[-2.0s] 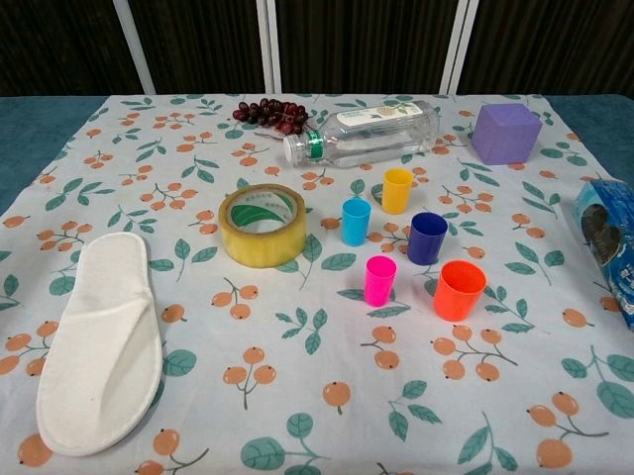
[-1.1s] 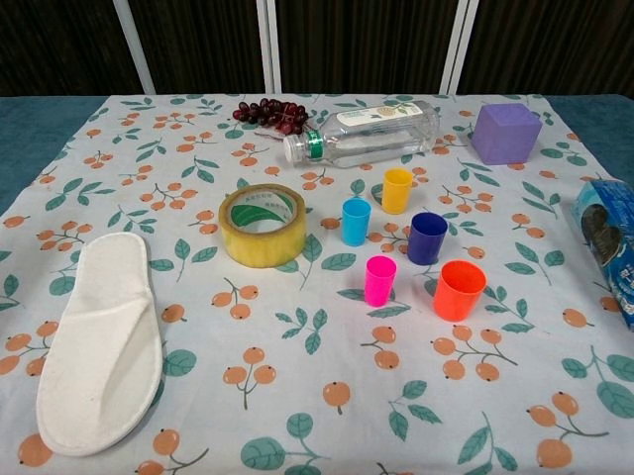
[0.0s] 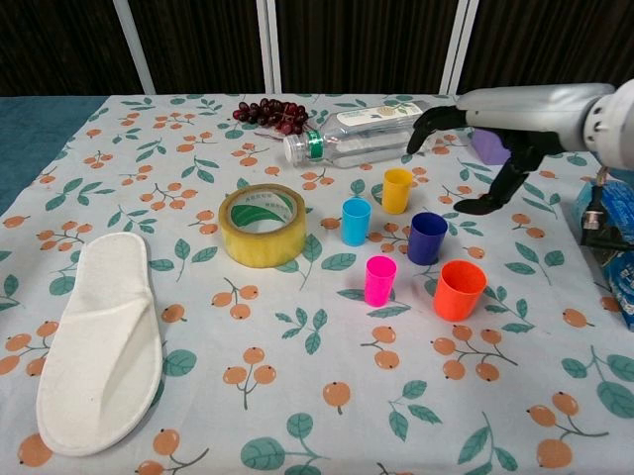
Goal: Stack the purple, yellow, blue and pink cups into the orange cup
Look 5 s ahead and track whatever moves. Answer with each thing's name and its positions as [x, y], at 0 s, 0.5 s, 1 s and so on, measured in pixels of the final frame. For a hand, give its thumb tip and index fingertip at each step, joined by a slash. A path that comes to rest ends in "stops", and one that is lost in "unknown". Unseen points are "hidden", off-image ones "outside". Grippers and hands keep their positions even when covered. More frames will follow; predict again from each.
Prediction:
dark purple cup: [426, 238] [426, 238] [426, 238] [425, 238] [432, 217] [481, 210] [471, 254] [474, 255] [481, 266] [461, 287] [461, 287]
silver and black robot hand: [457, 207]/[410, 151] [434, 226]/[400, 184] [440, 237]/[412, 205] [435, 239]/[414, 212] [442, 219]/[422, 192] [497, 212]/[468, 182] [489, 260]/[457, 227] [489, 259]/[463, 228] [499, 272]/[469, 240] [487, 213]/[437, 127] [447, 154]/[416, 107]

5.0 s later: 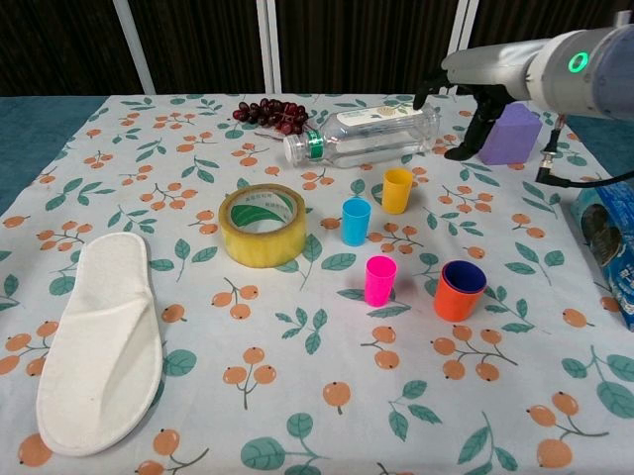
yellow cup: [396, 191] [396, 191] [396, 191] [396, 191] [396, 191] [409, 187] [448, 183] [512, 219] [488, 237] [480, 254] [464, 277]
silver and black robot hand: [447, 154]/[416, 107] [427, 185]/[401, 144] [412, 192]/[392, 159] [407, 194]/[391, 167] [400, 193]/[390, 169] [414, 189]/[402, 164] [458, 185]/[438, 158] [529, 226]/[501, 193] [503, 246]/[477, 213] [493, 262]/[470, 229] [492, 286]/[457, 240]

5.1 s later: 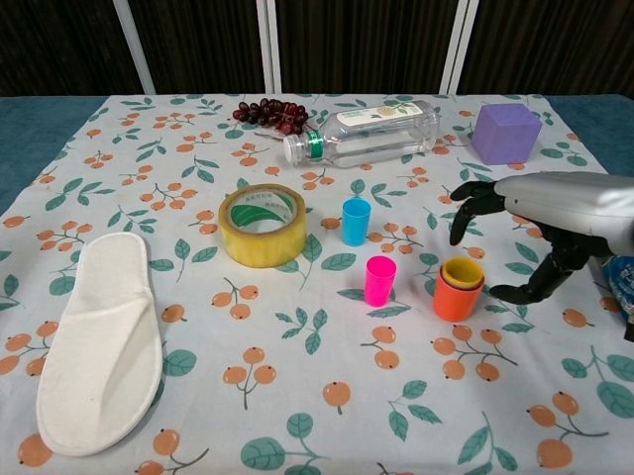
light blue cup: [356, 222] [356, 222] [356, 222] [356, 222] [356, 222] [355, 221] [362, 204] [432, 196] [476, 220] [476, 256] [465, 281]
silver and black robot hand: [492, 291]/[454, 242] [443, 218]/[404, 160] [379, 211]/[357, 171] [371, 222]/[353, 190] [365, 224]/[353, 198] [358, 220]/[349, 197] [366, 202]/[357, 179] [442, 195]/[425, 169] [490, 221]/[468, 193] [492, 260]/[469, 230] [491, 275]/[448, 220]

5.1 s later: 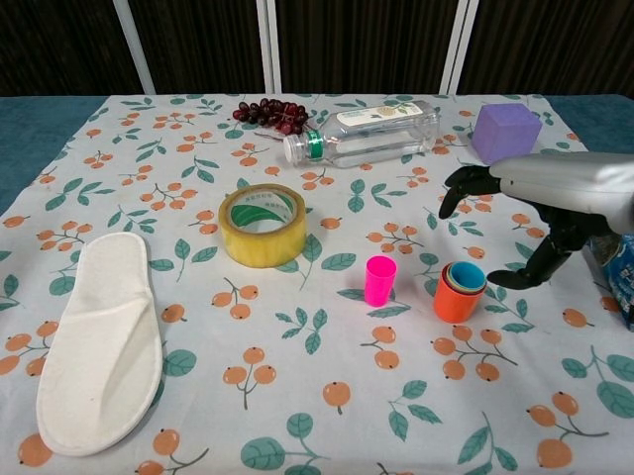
pink cup: [379, 281] [379, 281] [379, 281] [378, 280] [378, 280] [378, 265] [419, 249] [451, 252] [478, 258] [464, 284] [464, 284]
silver and black robot hand: [490, 277]/[443, 216] [421, 271]/[386, 229] [389, 278]/[364, 239] [384, 277]/[369, 248] [385, 281]/[373, 254] [386, 266]/[373, 239] [431, 250]/[412, 220] [464, 253]/[444, 223] [492, 259]/[473, 231] [494, 271]/[450, 209] outside

